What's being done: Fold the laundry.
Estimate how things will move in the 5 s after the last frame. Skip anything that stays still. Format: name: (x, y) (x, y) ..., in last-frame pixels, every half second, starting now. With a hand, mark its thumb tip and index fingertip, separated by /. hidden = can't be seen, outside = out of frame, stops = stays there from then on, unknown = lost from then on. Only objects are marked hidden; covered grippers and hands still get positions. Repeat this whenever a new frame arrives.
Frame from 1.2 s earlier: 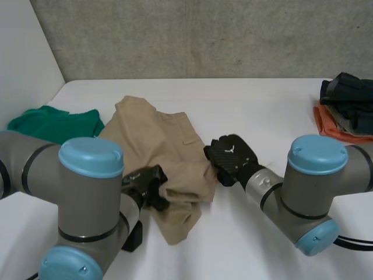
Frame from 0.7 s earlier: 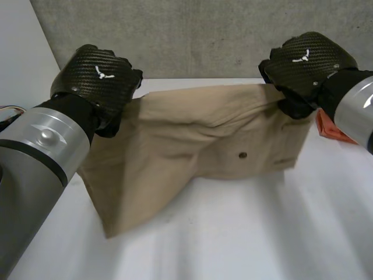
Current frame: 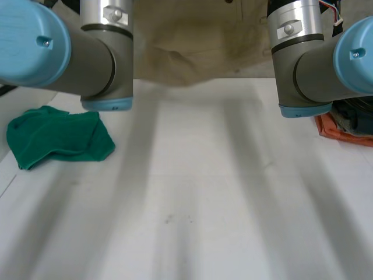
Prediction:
khaki shorts: (189, 29) (191, 129) (194, 137) (194, 141) (194, 141) (195, 140) (192, 173) (198, 165) (207, 145) stops
left robot hand: outside (156, 160)/(161, 143) (127, 176)/(138, 144) (125, 192)/(131, 167) (130, 168)/(135, 153) (131, 152)/(136, 137) (111, 231)/(124, 211) (128, 190)/(140, 170) (156, 113)/(163, 94) (154, 98)/(166, 52) (151, 155)/(161, 106)
right robot hand: outside (235, 161)/(225, 146) (252, 171)/(245, 154) (252, 180)/(245, 161) (259, 187)/(246, 156) (255, 182)/(244, 161) (269, 213)/(255, 195) (266, 180)/(255, 163) (257, 129)/(252, 111) (272, 111)/(267, 65) (272, 179)/(262, 142)

